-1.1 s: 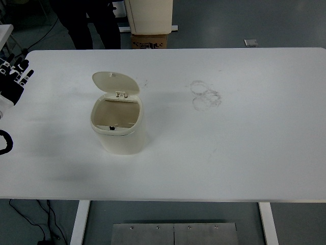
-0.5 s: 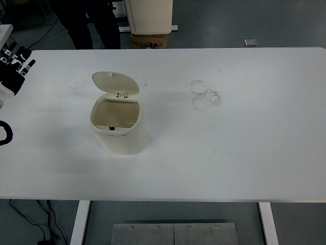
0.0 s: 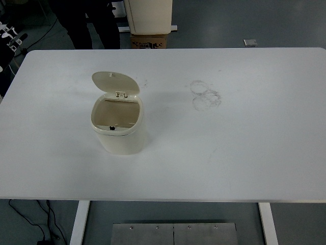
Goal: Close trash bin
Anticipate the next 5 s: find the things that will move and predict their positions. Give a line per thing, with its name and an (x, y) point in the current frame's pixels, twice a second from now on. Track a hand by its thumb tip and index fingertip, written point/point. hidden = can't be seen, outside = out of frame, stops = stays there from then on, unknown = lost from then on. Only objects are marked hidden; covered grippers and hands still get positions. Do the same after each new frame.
cream trash bin lid: (116, 83) (116, 83) (116, 83) (115, 85) (115, 94) (115, 104) (116, 110) stops
black and white robot hand: (18, 27)/(8, 16) (66, 22)/(60, 1) (111, 44)/(120, 5) (127, 83)/(146, 48) (124, 112)/(149, 80) (116, 129)/(143, 98) (105, 139)/(132, 109) (106, 143)/(134, 114) (105, 142)/(132, 113) (110, 105)/(131, 76) (117, 59)/(127, 30)

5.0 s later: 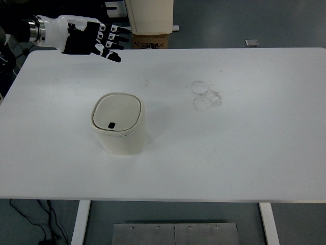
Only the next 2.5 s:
black and white robot hand: (120, 61)/(131, 32) (81, 42)/(87, 10) (39, 26)/(34, 16) (29, 46)/(21, 40) (26, 49)/(15, 43) (25, 51)/(14, 49)

